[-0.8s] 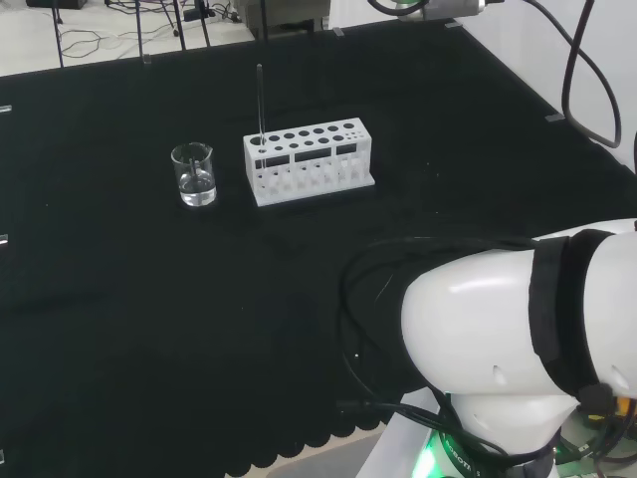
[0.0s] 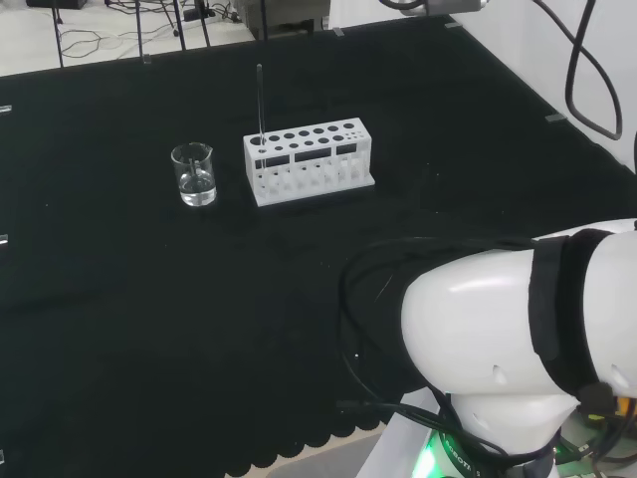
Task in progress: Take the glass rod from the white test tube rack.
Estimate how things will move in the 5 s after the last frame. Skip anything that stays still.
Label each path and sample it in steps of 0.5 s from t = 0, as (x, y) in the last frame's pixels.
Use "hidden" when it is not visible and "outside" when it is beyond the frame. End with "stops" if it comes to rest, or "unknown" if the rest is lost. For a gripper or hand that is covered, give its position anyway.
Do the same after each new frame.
robot's hand: outside outside outside outside outside (187, 1) (196, 22) (202, 30) (218, 50) (229, 63) (237, 85)

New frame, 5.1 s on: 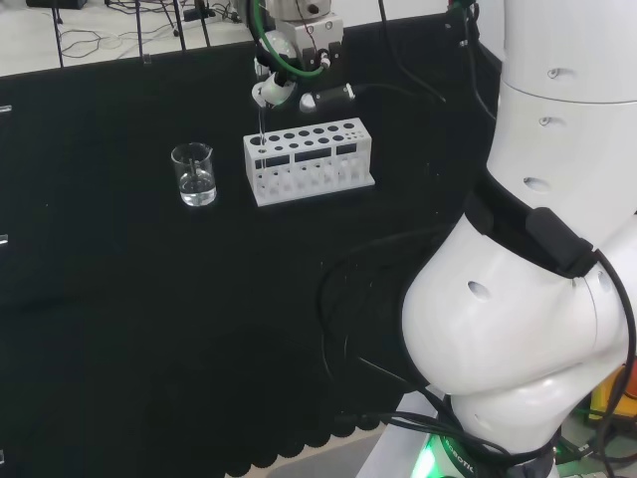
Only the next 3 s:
clear glass rod: (262, 126) (261, 126) (260, 126) (259, 123) (261, 105) (263, 74) (261, 65)
robot's hand: (236, 87) (227, 86) (229, 85) (227, 83) (229, 50) (230, 20) (230, 8)

